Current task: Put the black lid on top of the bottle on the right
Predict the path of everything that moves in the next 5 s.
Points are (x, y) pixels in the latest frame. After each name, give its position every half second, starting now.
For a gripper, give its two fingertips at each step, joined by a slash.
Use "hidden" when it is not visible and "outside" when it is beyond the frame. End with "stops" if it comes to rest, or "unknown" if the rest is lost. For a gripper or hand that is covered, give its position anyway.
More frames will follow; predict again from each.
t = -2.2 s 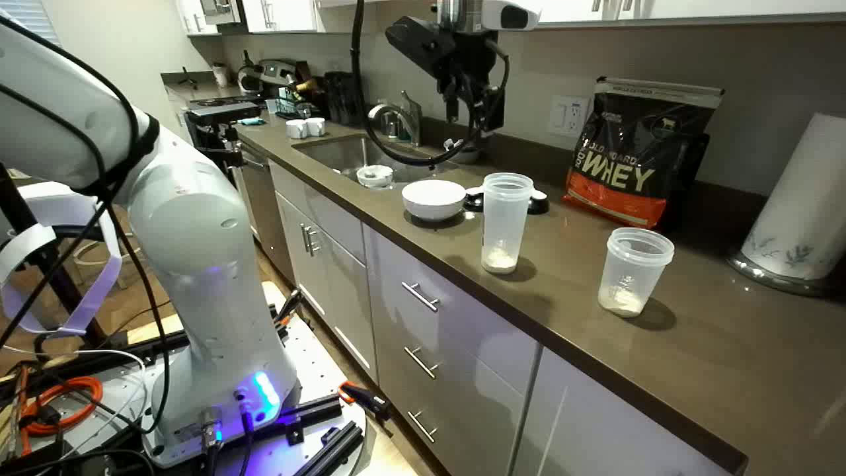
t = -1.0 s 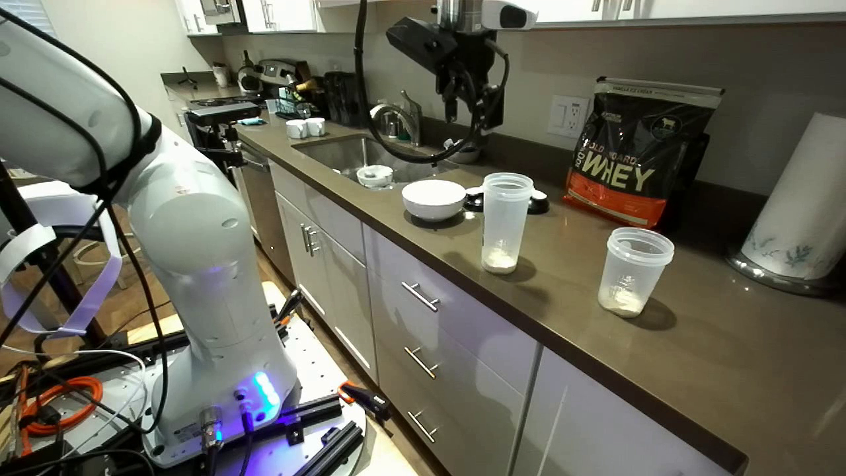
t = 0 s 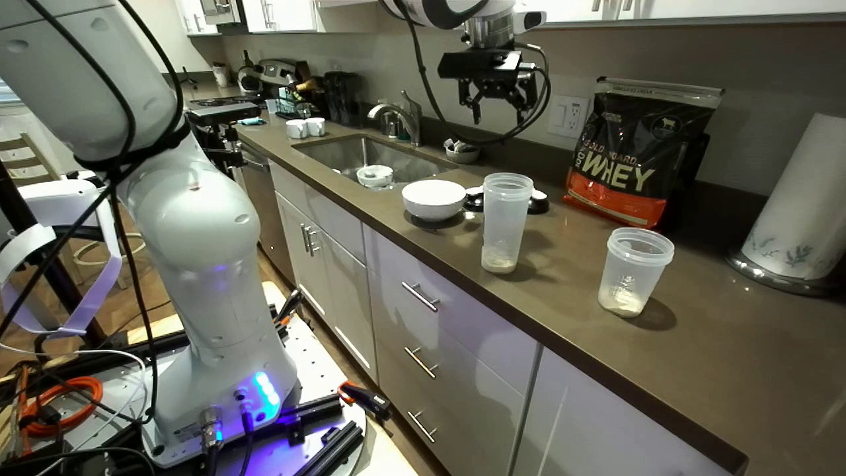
gripper: (519, 126)/(480, 123) (520, 126)/(481, 124) (526, 121)/(487, 125) (522, 140)/(486, 143) (534, 147)/(498, 155) (537, 147)/(501, 155) (538, 146)/(503, 153) (543, 148)/(507, 157) (540, 154)/(505, 162) (537, 158)/(504, 169) (536, 164)/(504, 176)

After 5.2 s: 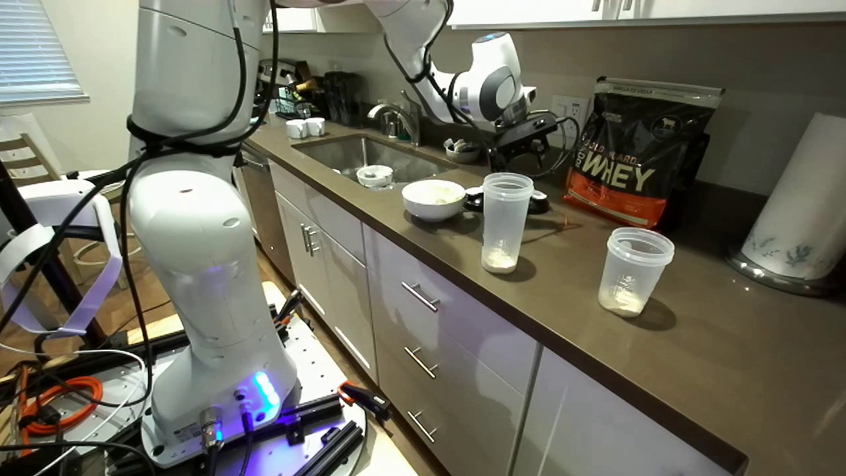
black shaker lid with white flip cap: (530, 201) (530, 201) (530, 201) (530, 201) (530, 201) (530, 201) (530, 200) (533, 192) (533, 184) (529, 180) (523, 177)
gripper: (538, 167)/(507, 179) (546, 172)/(517, 183) (547, 176)/(521, 186) (544, 182)/(523, 191) (541, 191)/(522, 198) (533, 197)/(528, 199) (534, 196)/(529, 198) (539, 185)/(534, 187) (539, 181)/(535, 183) (538, 174)/(533, 176) (528, 173)/(524, 175)

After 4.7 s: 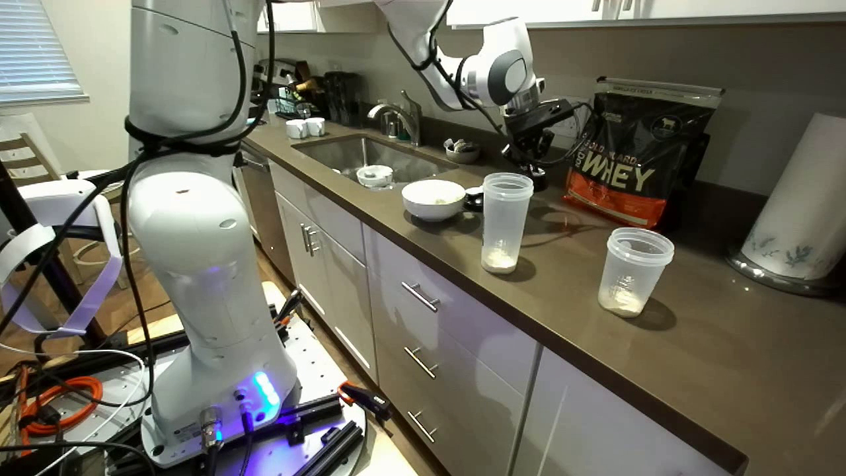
black shaker lid with white flip cap: (527, 178) (521, 176) (516, 169) (517, 157) (526, 150) (545, 150) (563, 151) (585, 162) (607, 173) (630, 186) (641, 196)
gripper: (535, 173)/(530, 175) (525, 172)/(520, 174) (518, 163)/(513, 166) (521, 149)/(516, 152) (529, 140)/(523, 143) (541, 137)/(535, 140) (566, 141)/(559, 144) (588, 150)/(581, 153) (609, 164)/(600, 166) (633, 174)/(624, 176) (641, 185)/(632, 186)

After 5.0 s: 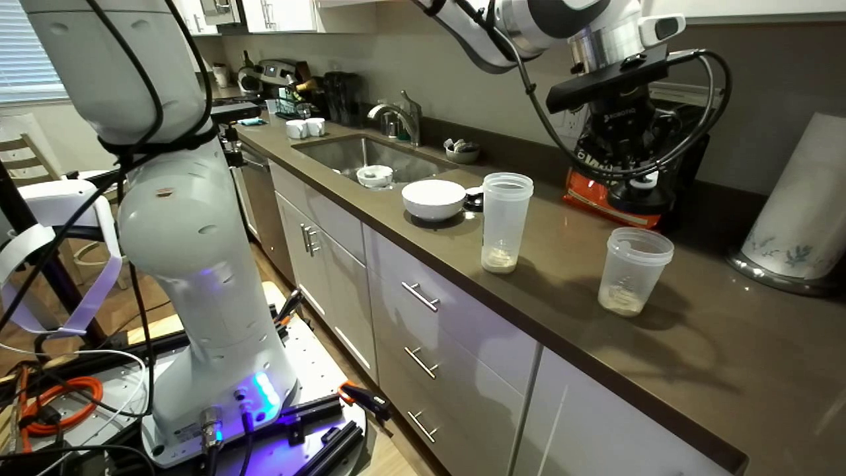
black shaker lid with white flip cap: (641, 196) (645, 207) (648, 223) (644, 233) (641, 235) (643, 234) (649, 232) stops
gripper: (641, 185)/(632, 186) (644, 195)/(635, 196) (648, 212)/(638, 212) (644, 221)/(635, 221) (643, 223)/(634, 223) (644, 222)/(635, 222) (653, 217)/(643, 218) stops

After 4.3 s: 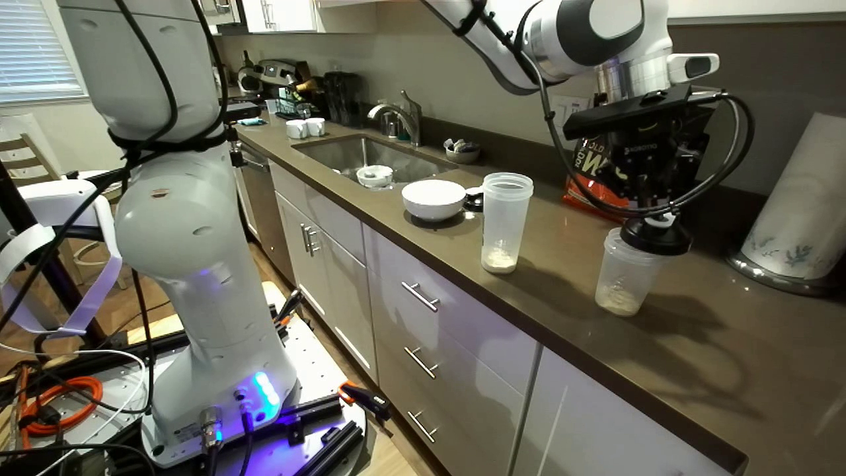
black shaker lid with white flip cap: (656, 234) (655, 233) (655, 232) (654, 229) (644, 223) (636, 227) (639, 230) (639, 233) stops
gripper: (657, 222)/(648, 222) (658, 222)/(648, 223) (656, 221)/(647, 221) (655, 217)/(646, 217) (643, 210)/(634, 210) (635, 215)/(626, 216) (640, 218)/(631, 218) (639, 222)/(630, 222) (638, 222)/(629, 222) (636, 222)/(627, 222) (634, 228)/(625, 228)

